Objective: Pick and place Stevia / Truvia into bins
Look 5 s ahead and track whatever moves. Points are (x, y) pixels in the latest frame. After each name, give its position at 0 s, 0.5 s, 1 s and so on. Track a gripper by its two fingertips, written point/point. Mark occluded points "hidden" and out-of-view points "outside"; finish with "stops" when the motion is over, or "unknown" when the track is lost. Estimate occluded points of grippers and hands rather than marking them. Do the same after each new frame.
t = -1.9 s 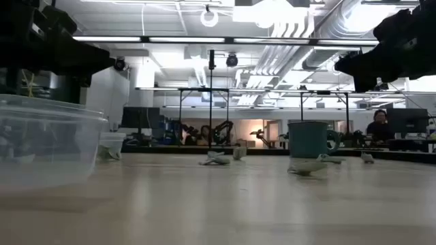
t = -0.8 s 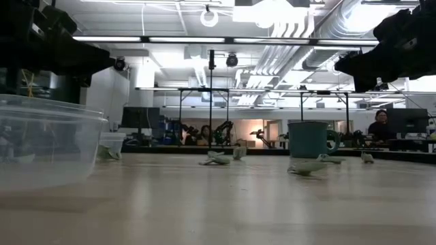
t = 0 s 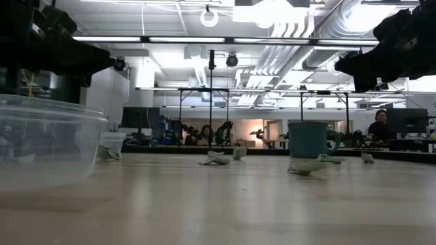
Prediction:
robot's left gripper: (110, 58)/(103, 49) (110, 58)/(103, 49) (110, 58)/(103, 49) (110, 58)/(103, 48) (110, 58)/(103, 49) (114, 55)/(111, 45) (124, 32)/(122, 20) (141, 86)/(140, 80) (114, 122)/(115, 119) (105, 129)/(105, 132) (106, 141)/(103, 145)
robot's right gripper: (336, 67)/(336, 67) (336, 67)/(336, 67) (336, 67)/(336, 67) (333, 66)/(333, 66) (329, 73)/(329, 73) (330, 81)/(330, 81) stops

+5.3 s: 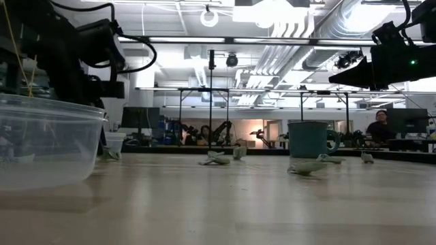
green and white sweetener packet: (108, 153) (120, 154) (132, 156) (142, 157) (142, 157) (143, 157) (141, 126) (111, 122) (104, 136) (104, 154) (104, 154)
robot's left gripper: (102, 145)/(99, 150) (100, 154)/(98, 156) (133, 126)/(132, 127) (137, 111)/(136, 112) (142, 150)/(133, 157) (140, 158)/(137, 160) (140, 119)/(140, 120) (99, 118)/(98, 118) (99, 118)/(98, 122) (105, 88)/(101, 78) (17, 115)/(0, 108)

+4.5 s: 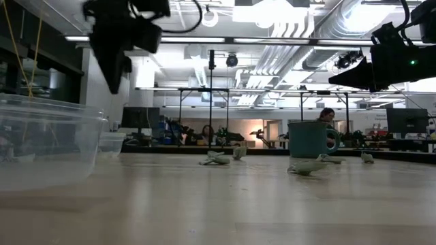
green and white sweetener packet: (22, 159) (22, 159) (22, 159) (22, 159) (24, 157) (28, 152) (33, 147) (87, 112) (105, 111) (110, 115) (110, 116)
robot's left gripper: (105, 88)/(101, 78) (17, 115)/(0, 108) outside (1, 159)/outside (25, 137)/(8, 130) (6, 161)/outside outside (91, 102)/(91, 102) (104, 105)/(105, 105) (104, 107)/(111, 108) (104, 108)/(113, 109)

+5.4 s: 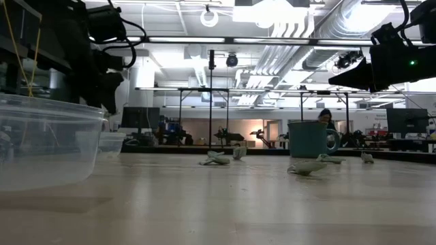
green and white sweetener packet: (109, 117) (104, 125) (108, 129) (108, 138) (109, 146) stops
green and white sweetener packet: (215, 161) (215, 161) (215, 161) (215, 161) (215, 161) (215, 161) (215, 161) (215, 161) (214, 160) (206, 155) (199, 150)
robot's left gripper: (97, 105)/(113, 108) (81, 111)/(102, 112) (88, 112)/(105, 113) (100, 106)/(116, 107) (120, 106)/(132, 102) (188, 88)/(189, 75) (206, 126)/(205, 121) (217, 148)/(218, 147) (210, 156)/(210, 156) (210, 156)/(209, 156) (198, 148)/(198, 148)

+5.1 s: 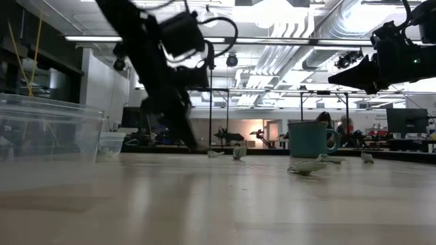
green and white sweetener packet: (198, 149) (167, 147) (137, 145) (107, 143) (107, 146) stops
robot's left gripper: (188, 137)/(188, 137) (122, 108)/(122, 108) (96, 120)/(96, 122) (104, 120)/(106, 126) (183, 108)/(189, 103) (208, 133)/(214, 131) (204, 146)/(211, 146) (209, 145)/(216, 141) (211, 143)/(221, 139) (205, 147)/(215, 143) (205, 153)/(214, 150)

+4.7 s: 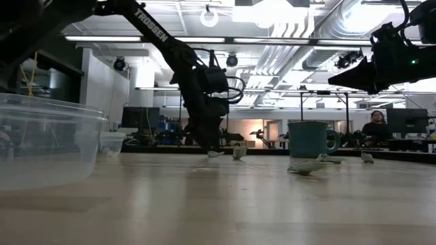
green and white sweetener packet: (215, 154) (215, 154) (214, 153) (204, 148) (175, 118) (143, 86) (129, 108) (117, 126) (117, 129) (113, 142) (111, 147)
robot's left gripper: (207, 149)/(217, 146) (206, 153)/(213, 151) (210, 152)/(211, 152) (201, 150)/(201, 150) (157, 113)/(157, 113) (128, 82)/(128, 81) (95, 119)/(95, 119) (109, 122)/(109, 122) (106, 122)/(106, 122) (105, 122)/(107, 122) (128, 118)/(128, 112)

